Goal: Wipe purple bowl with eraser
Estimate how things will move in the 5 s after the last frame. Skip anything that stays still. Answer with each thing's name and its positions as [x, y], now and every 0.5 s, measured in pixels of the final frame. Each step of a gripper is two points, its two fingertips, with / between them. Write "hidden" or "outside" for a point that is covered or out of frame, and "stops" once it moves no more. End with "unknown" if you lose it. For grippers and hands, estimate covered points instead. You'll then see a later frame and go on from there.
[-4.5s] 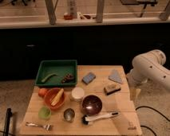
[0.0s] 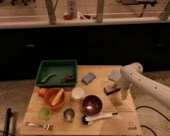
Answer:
wooden eraser with black felt: [112, 89] [112, 89] [112, 89] [112, 89] [113, 89] [114, 89] [114, 90] [113, 91] [113, 91] [112, 92] [112, 92]
robot's right gripper: [123, 99]/[116, 84] [122, 96]/[114, 81] [120, 95]/[111, 81] [118, 97]/[109, 85] [114, 93]/[112, 89] [115, 89]/[114, 88] [115, 88]/[115, 87] [115, 87]/[114, 87] [115, 87]/[114, 86] [114, 88]/[113, 87] [113, 89]/[112, 89]

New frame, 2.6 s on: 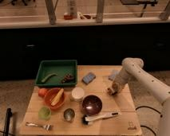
wooden eraser with black felt: [114, 89] [114, 90] [113, 91] [113, 91] [112, 92] [112, 93] [111, 93] [108, 95] [106, 97] [103, 99] [101, 100]
robot's right gripper: [115, 89]/[114, 88] [115, 88]/[115, 87] [115, 87]/[114, 86] [114, 87]/[114, 86] [113, 88]/[113, 87] [112, 90]/[111, 89] [110, 91]/[109, 91] [107, 93]/[106, 92] [103, 95]/[102, 94] [101, 96]/[100, 95] [98, 98]/[97, 97]

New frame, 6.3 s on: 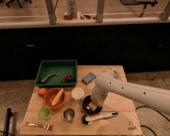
wooden eraser with black felt: [94, 105] [93, 104] [88, 105] [89, 108] [95, 108] [93, 104] [88, 106] [92, 110] [96, 108] [92, 103] [89, 107]
robot's right gripper: [95, 102]/[94, 102] [93, 102]/[92, 101] [87, 102]/[86, 101] [87, 106]/[86, 106] [96, 105]/[95, 105] [93, 100]/[92, 99] [87, 103]/[86, 103] [90, 109]/[89, 109] [97, 104]/[96, 104] [92, 101]/[91, 100] [88, 105]/[86, 105]

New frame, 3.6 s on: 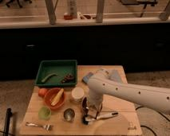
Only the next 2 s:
wooden eraser with black felt: [93, 111] [97, 107] [91, 102] [88, 108] [97, 110]
robot's right gripper: [92, 109]/[90, 109] [97, 103]/[96, 103] [90, 101]/[89, 100] [88, 107]/[86, 106] [95, 108]/[94, 108]

